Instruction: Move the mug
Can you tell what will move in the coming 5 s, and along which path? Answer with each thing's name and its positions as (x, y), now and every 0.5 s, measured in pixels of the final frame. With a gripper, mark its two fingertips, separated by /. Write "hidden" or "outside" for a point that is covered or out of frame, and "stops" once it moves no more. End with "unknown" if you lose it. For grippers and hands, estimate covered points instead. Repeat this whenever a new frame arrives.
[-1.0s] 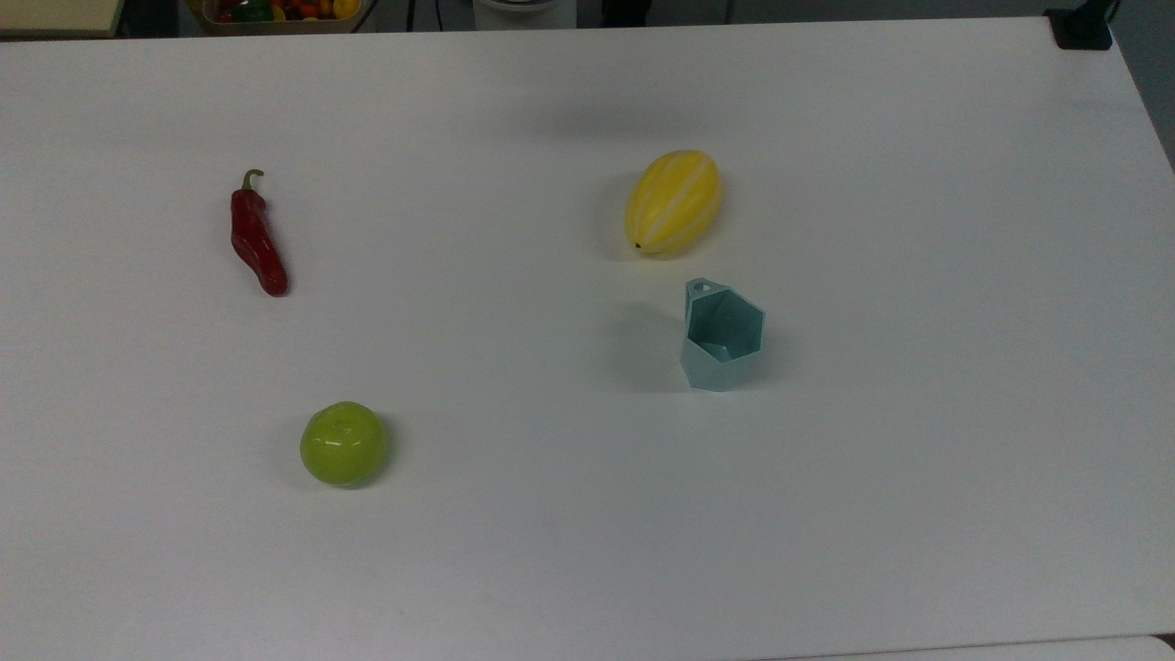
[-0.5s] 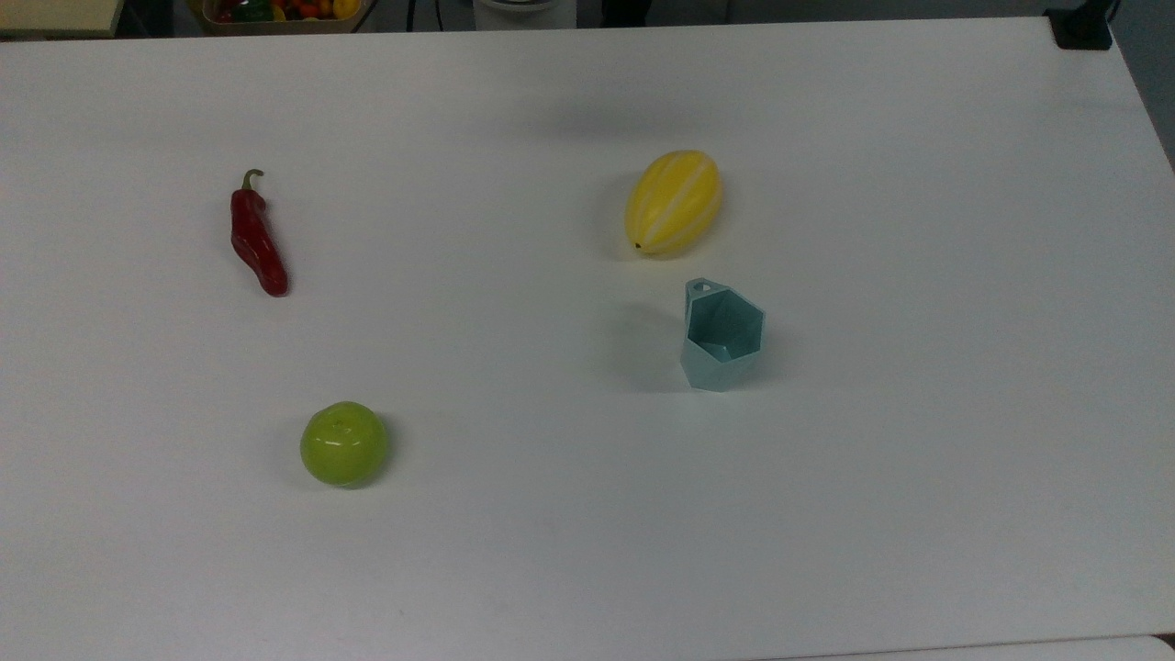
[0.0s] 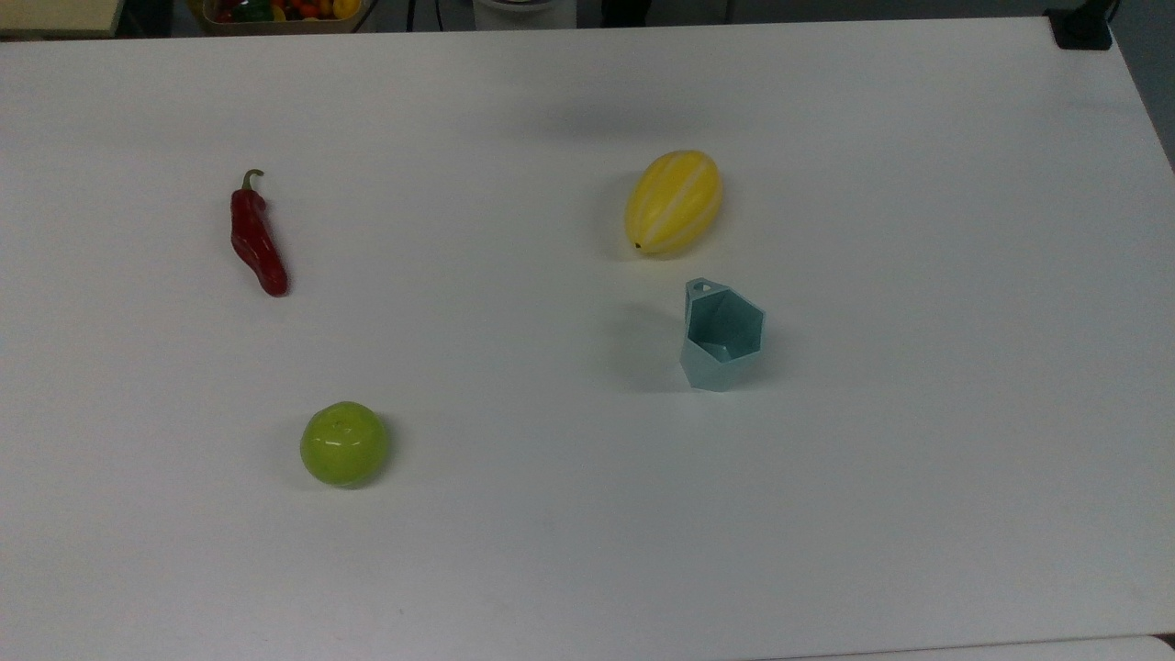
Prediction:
black two-finger gripper: outside outside (553, 136)/(661, 106) (591, 187)/(695, 159) (629, 250)/(726, 226) (641, 288)/(729, 266) (652, 316)/(729, 290) (668, 317)/(724, 296) (682, 314)/(713, 301) (683, 311)/(712, 298) (677, 283)/(707, 269)

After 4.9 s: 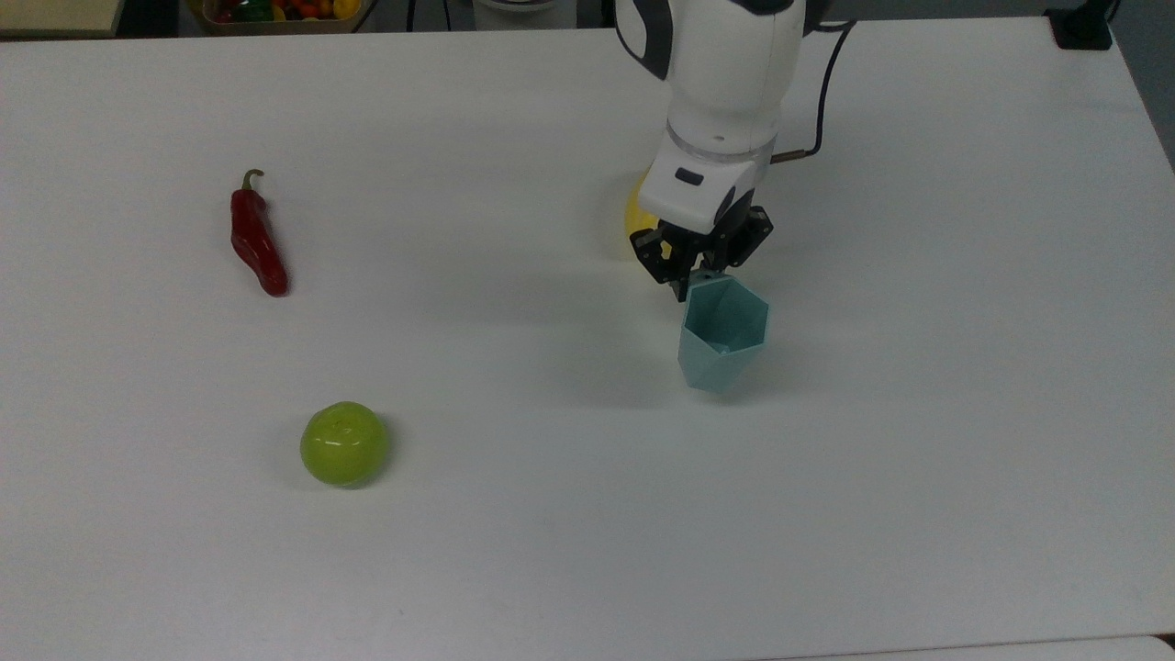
light blue hexagonal mug: (723, 330) (693, 241) (624, 145) (558, 96) (509, 100) (477, 122) (457, 161) (456, 176) stops
black two-finger gripper: (681, 299)/(711, 285) (654, 200)/(691, 189) (579, 91)/(624, 82) (519, 41)/(565, 33) (476, 52)/(513, 43) (450, 80)/(481, 71) (435, 119)/(466, 112) (429, 134)/(466, 126) (411, 143)/(485, 133) (393, 103)/(479, 91) outside

